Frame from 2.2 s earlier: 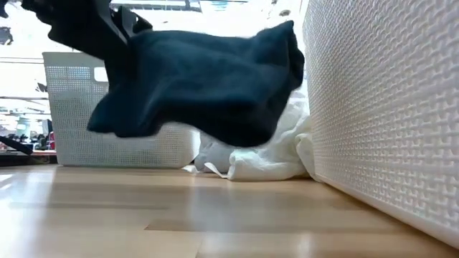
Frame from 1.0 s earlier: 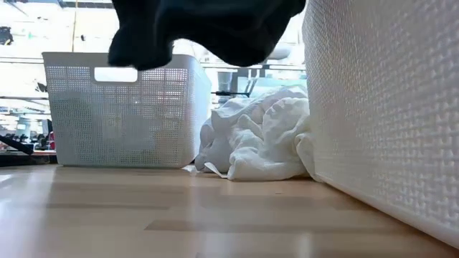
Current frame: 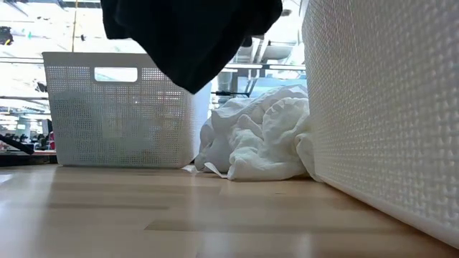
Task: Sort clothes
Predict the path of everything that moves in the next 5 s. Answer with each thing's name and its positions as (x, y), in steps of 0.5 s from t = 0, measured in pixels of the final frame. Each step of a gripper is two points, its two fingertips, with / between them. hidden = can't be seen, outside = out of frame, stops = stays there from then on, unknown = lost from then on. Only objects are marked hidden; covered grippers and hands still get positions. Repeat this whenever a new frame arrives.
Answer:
dark navy garment: (190, 25) (180, 17) (170, 10) (159, 2) (158, 3) (161, 13) (160, 47) (159, 78) (159, 100) (160, 97) (159, 92)
left gripper: outside outside outside (46, 18)/(72, 22) (28, 54)/(60, 53) (25, 43)/(60, 50) (43, 43)/(61, 45) (55, 46)/(62, 43) stops
right gripper: outside outside outside outside outside (154, 10)/(161, 6) (155, 40)/(161, 35) (157, 67)/(163, 62) (159, 83)/(165, 77) (158, 80)/(164, 74) (157, 76)/(162, 70)

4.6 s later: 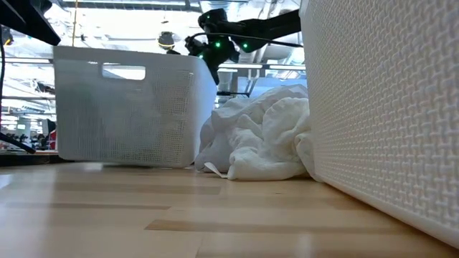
dark navy garment: (161, 97) (159, 91) (157, 85) (156, 74) (164, 80) (165, 97) (165, 103) hidden hidden hidden hidden
white perforated laundry basket: (133, 107) (131, 108) (128, 109) (125, 108) (143, 108) (143, 108) (148, 107) stops
right gripper: (158, 79)/(164, 73) (156, 75)/(162, 70) (155, 72)/(160, 66) (149, 57)/(154, 51) (151, 72)/(155, 66) (151, 75)/(158, 70) (150, 78)/(167, 80) (158, 45)/(177, 60) (146, 9)/(162, 18) outside outside

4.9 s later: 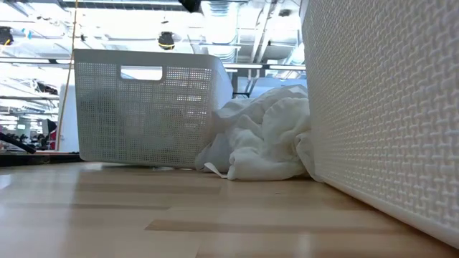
teal garment with drawstring: hidden hidden hidden (11, 156) (41, 90) (65, 38) (80, 19) (95, 10) (109, 5) (122, 4) (136, 1)

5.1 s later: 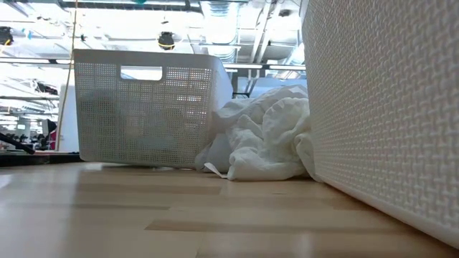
teal garment with drawstring: (139, 1) hidden hidden (169, 3) (169, 13) (169, 24) (166, 40) (159, 64) (152, 89) (149, 97) (149, 93)
right gripper: outside outside outside outside outside outside outside outside (154, 90)/(161, 92) (155, 84)/(162, 87) (156, 75)/(165, 79)

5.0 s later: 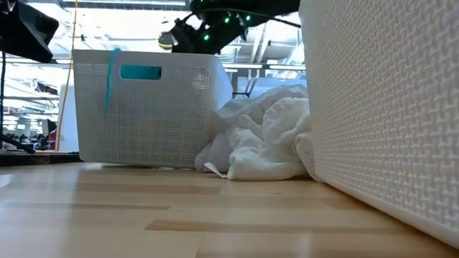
left gripper: (47, 63)/(53, 57) (47, 63)/(53, 57) (47, 65)/(53, 59) (50, 64)/(56, 58) (52, 64)/(59, 58) (56, 66)/(62, 59) (56, 68)/(62, 61) (55, 69)/(61, 62) (53, 46)/(59, 41) outside (32, 39)/(49, 42)
right gripper: (156, 75)/(165, 79) (159, 73)/(174, 79) (152, 63)/(172, 70) (144, 62)/(162, 69) (138, 64)/(154, 70) (141, 77)/(155, 81) (143, 81)/(153, 84) (129, 52)/(137, 57) (133, 42)/(139, 50) (157, 9)/(162, 11) outside

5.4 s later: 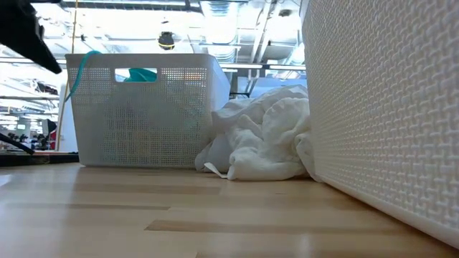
left gripper: (57, 74)/(62, 70) (69, 72)/(74, 69) (82, 71)/(87, 68) (90, 70)/(94, 67) outside (130, 66)/(136, 64) (126, 72)/(134, 69) (131, 19)/(136, 16) outside outside outside
right gripper: outside outside outside outside outside outside outside outside outside (252, 57)/(257, 62) (245, 84)/(256, 87)

